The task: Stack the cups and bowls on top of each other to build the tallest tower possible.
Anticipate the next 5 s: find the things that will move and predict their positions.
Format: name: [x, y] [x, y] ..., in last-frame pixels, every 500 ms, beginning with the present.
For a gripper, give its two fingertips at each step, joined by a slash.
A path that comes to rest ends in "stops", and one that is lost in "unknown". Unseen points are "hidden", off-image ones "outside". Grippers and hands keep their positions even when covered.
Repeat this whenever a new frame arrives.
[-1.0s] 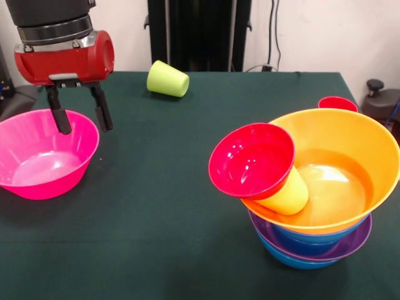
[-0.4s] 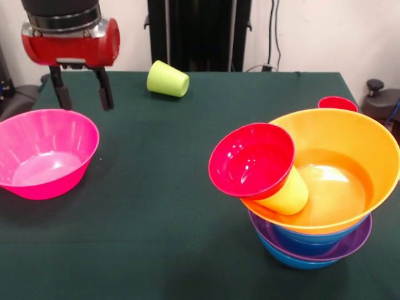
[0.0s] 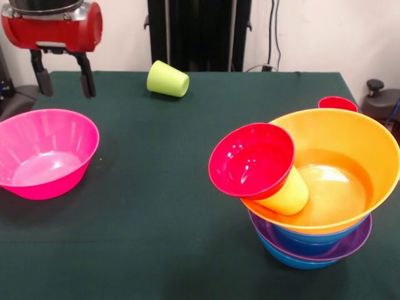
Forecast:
gripper: [85, 96]/[55, 94] [70, 97]/[41, 94] [68, 104]/[40, 102] [85, 110]/[59, 110] [107, 116]/[79, 117] [128, 134]/[102, 136] [135, 148]/[110, 151] [128, 144]/[101, 146] [120, 133]/[93, 135] [118, 132]/[91, 134] [113, 133]/[86, 135]

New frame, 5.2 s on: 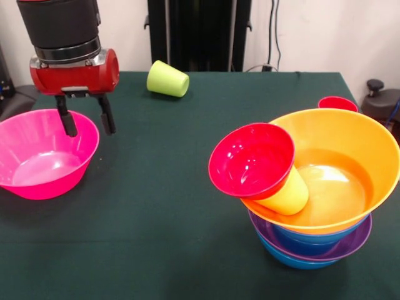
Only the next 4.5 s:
gripper: [111, 133]/[83, 135] [100, 137]/[74, 138] [114, 154]/[89, 155] [128, 165]/[105, 167] [120, 163]/[97, 164] [81, 151]/[56, 150] [69, 147]/[45, 146] [66, 150]/[43, 148] [62, 152]/[40, 150] [50, 146]/[29, 143]

